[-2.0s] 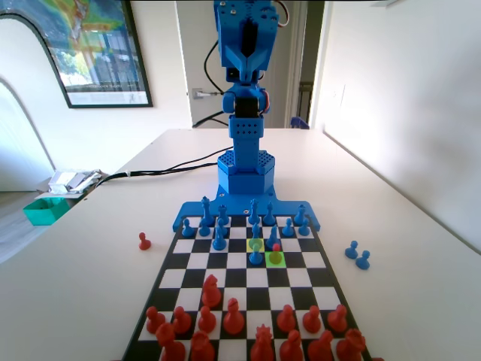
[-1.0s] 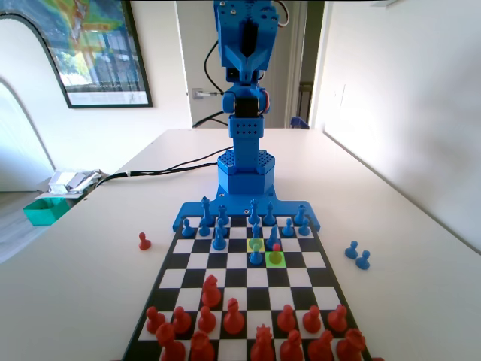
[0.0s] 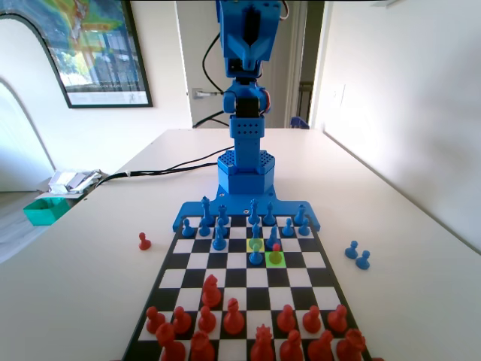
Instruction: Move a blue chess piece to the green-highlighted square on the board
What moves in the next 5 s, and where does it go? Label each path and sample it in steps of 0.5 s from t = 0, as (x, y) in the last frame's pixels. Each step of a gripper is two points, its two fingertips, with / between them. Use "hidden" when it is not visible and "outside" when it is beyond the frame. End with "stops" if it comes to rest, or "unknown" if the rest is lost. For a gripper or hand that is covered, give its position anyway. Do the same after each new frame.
gripper: (245, 87)/(245, 87) (255, 83)/(255, 83) (262, 127)/(262, 127) (266, 184)/(266, 184) (260, 235)/(265, 235) (264, 248)/(269, 248) (271, 255)/(277, 255) (270, 262)/(278, 262) (270, 267)/(278, 267) (268, 270)/(275, 270) (270, 269)/(272, 269)

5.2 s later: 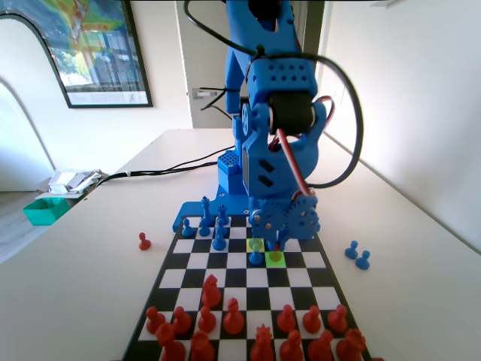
red chess pawn: (276, 252) (253, 231) (181, 201) (147, 206) (154, 224) (164, 236) stops
gripper: (269, 264)/(271, 264) (252, 243)/(255, 243) (175, 209)/(176, 210) (146, 214)/(148, 215) (152, 236)/(154, 237) (159, 245)/(161, 245) (163, 242)/(166, 243) (171, 237)/(178, 239) (172, 221)/(179, 223) (193, 227)/(202, 229) (239, 243)/(249, 244)

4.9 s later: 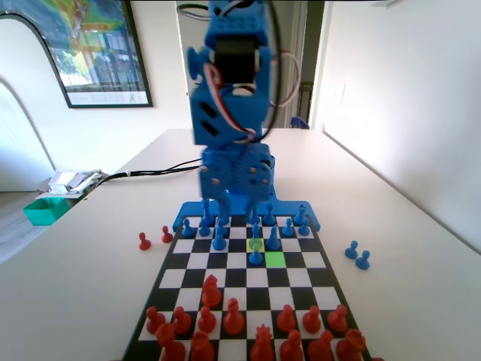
blue chess bishop: (256, 238) (256, 238) (256, 238) (256, 238) (255, 237) (255, 236) (255, 233) (266, 234) (273, 244) (274, 252) (276, 253)
gripper: (232, 241)/(242, 241) (247, 242)/(255, 242) (249, 246)/(257, 246) (249, 252)/(257, 252) (250, 255)/(257, 255) (250, 252)/(253, 252) (250, 245)/(252, 245) (258, 249)/(261, 249) (268, 262)/(271, 262) (266, 268)/(269, 268) (271, 269)/(274, 269)

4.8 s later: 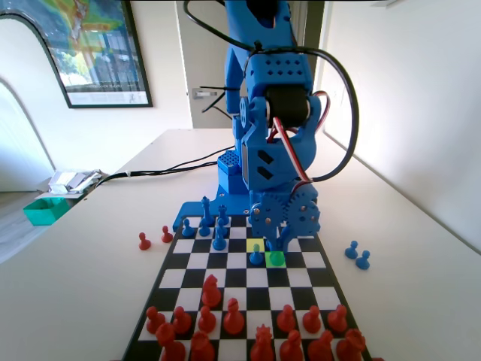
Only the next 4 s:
gripper: (272, 269)/(275, 269) (270, 269)/(273, 269) (270, 270)/(283, 270) (272, 265)/(286, 266) (270, 225)/(272, 225) (250, 156)/(250, 156) (244, 128)/(244, 128) (244, 105)/(244, 105) (242, 95)/(243, 95)

